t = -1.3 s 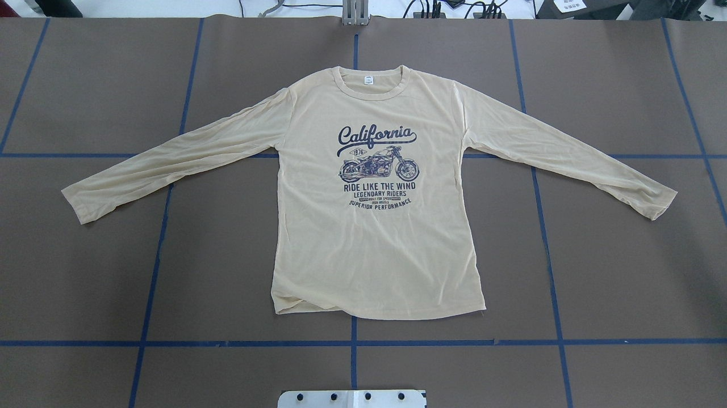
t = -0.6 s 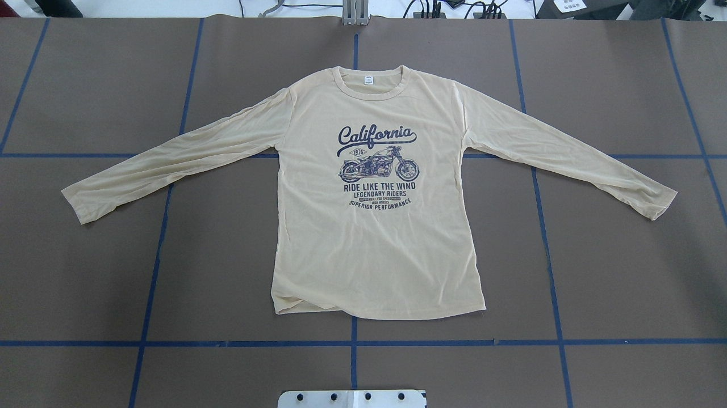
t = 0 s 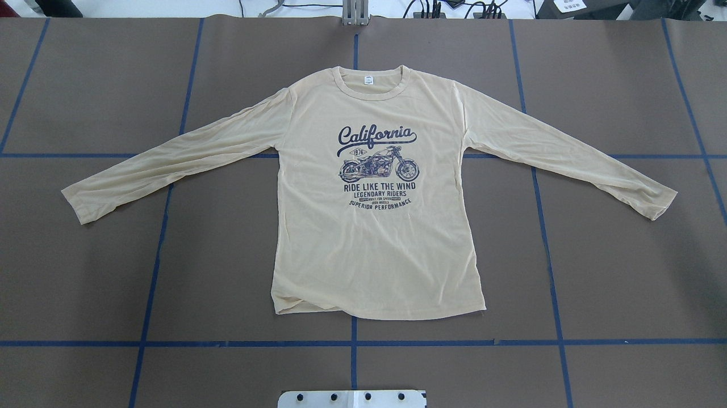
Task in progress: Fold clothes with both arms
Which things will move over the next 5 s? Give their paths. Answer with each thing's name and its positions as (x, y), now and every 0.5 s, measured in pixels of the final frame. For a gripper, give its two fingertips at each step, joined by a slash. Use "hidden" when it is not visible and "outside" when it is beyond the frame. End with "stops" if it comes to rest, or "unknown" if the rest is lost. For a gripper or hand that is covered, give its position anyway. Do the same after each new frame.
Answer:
robot's right gripper: outside (706, 170)/outside (683, 184)/(719, 186) (671, 191)/(706, 192) (663, 191)/(693, 192) (662, 191)/(689, 192) (665, 192)/(680, 192) (664, 188)/(664, 188) (635, 167)/(635, 167) (569, 121)/(569, 121) (497, 86)/(497, 86)

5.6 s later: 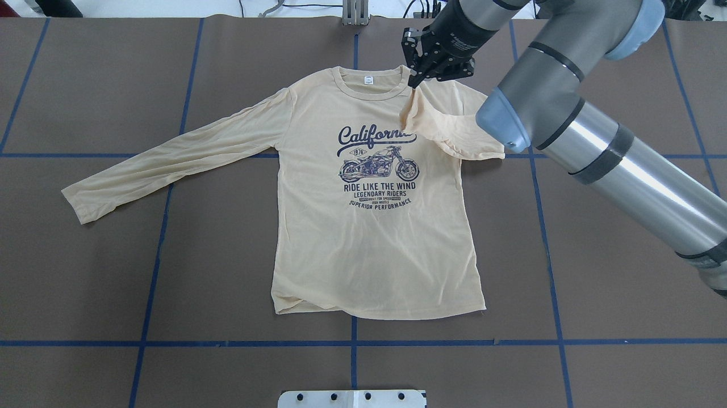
robot's left gripper: outside outside outside outside outside outside outside/(28, 161) (43, 174)/(73, 186) (52, 185)/(75, 194) (59, 188)/(73, 193) (66, 187)/(74, 190)
robot's right gripper: (411, 84)/(411, 84) (345, 91)/(345, 91) (307, 121)/(308, 121) (294, 133)/(294, 133) (272, 132)/(289, 135) (272, 110)/(319, 123) (408, 102)/(448, 119) (501, 112)/(538, 126) (519, 116)/(555, 129) stops

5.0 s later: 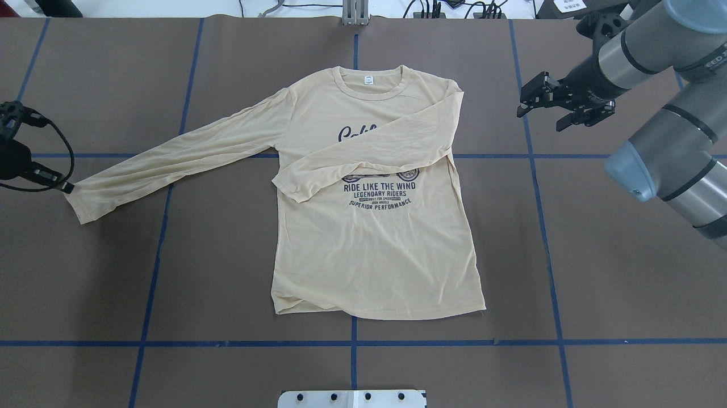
cream long-sleeve shirt: (343, 189) (345, 189) (353, 190) (361, 190) (368, 192) stops
robot's left gripper: (66, 187)/(74, 190) (78, 173)/(79, 173) (127, 125)/(127, 125) (236, 100)/(236, 100) (328, 90)/(328, 90) (392, 86)/(393, 86) (420, 110)/(420, 110) (431, 123)/(431, 123) (445, 119)/(445, 119) (440, 121)/(441, 121) (416, 124)/(456, 116)
robot's right gripper: (519, 114)/(555, 127) (522, 109)/(558, 122) (557, 96)/(598, 109) (586, 100)/(626, 110) (601, 105)/(641, 113) (603, 106)/(643, 114) (602, 106)/(643, 114) (602, 106)/(643, 114) (602, 105)/(642, 113) (602, 106)/(642, 114) (596, 106)/(636, 115)

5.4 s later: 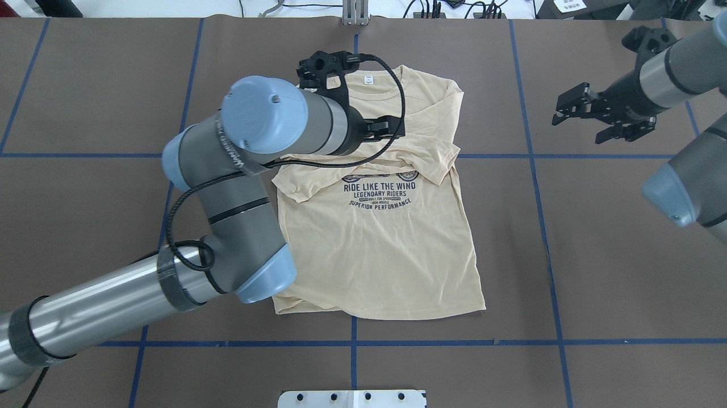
cream long-sleeve shirt: (371, 193) (371, 193) (371, 193) (371, 193) (371, 193) (371, 193) (371, 193) (371, 193) (375, 194) (383, 204) (384, 205)
robot's left gripper: (360, 138)/(405, 132) (273, 138)/(316, 142) (199, 147)/(240, 153) (191, 149)/(232, 154) (187, 149)/(229, 153) (185, 151)/(226, 155) (183, 152)/(225, 156) (184, 153)/(225, 157) (191, 159)/(232, 156) (206, 190)/(248, 174) (254, 285)/(291, 262)
robot's right gripper: (555, 122)/(595, 138) (485, 181)/(522, 205) (454, 240)/(491, 266) (461, 277)/(494, 301) (459, 285)/(492, 308) (462, 289)/(490, 309) (467, 294)/(483, 305) (477, 299)/(477, 299) (496, 302)/(496, 303) (510, 316)/(510, 316) (510, 319)/(510, 319)

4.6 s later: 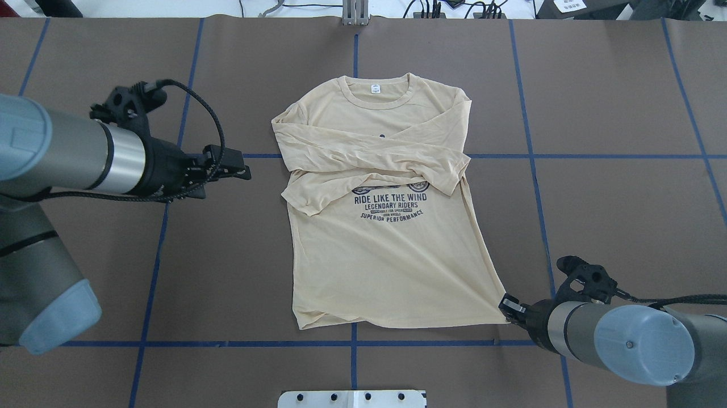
cream long-sleeve shirt: (384, 205) (384, 205) (384, 205) (384, 206) (385, 206) (386, 207) (386, 214) (386, 221) (386, 229) (385, 207) (384, 186)
robot's left gripper: (213, 202)/(254, 183) (258, 297)/(295, 274) (280, 338)/(311, 319) (287, 335)/(314, 320) (293, 333)/(317, 318) (304, 328)/(317, 321) (305, 317)/(306, 317) (276, 321)/(277, 321) (275, 331)/(275, 330) (282, 303)/(283, 303) (279, 205)/(280, 204)
robot's right gripper: (510, 317)/(510, 318) (510, 318)/(510, 319) (511, 317)/(511, 318) (515, 318)/(515, 318) (516, 318)/(516, 318) (516, 318)/(516, 318) (515, 318)/(516, 318) (512, 325)/(512, 326) (509, 348)/(509, 348) (511, 313)/(511, 314) (497, 220)/(497, 220)

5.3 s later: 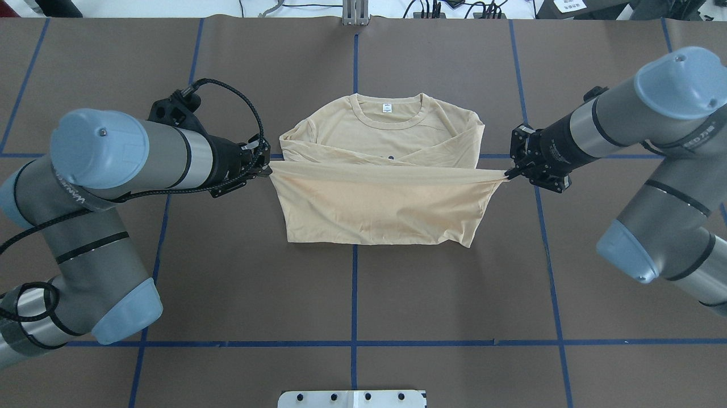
robot's left gripper: (269, 174)/(270, 174) (273, 149)/(273, 148) (281, 126)/(281, 126) (290, 114)/(290, 114) (289, 111)/(290, 111) (288, 113)/(288, 112) (287, 112)/(289, 111) (278, 111)/(294, 96) (275, 94)/(291, 78) stops
robot's right gripper: (507, 177)/(507, 177) (503, 128)/(503, 128) (489, 111)/(489, 111) (484, 116)/(484, 116) (480, 117)/(480, 117) (475, 116)/(476, 117) (470, 111)/(474, 114) (461, 91)/(484, 115) (468, 130)/(496, 159) (460, 181)/(486, 207) (464, 195)/(485, 216)

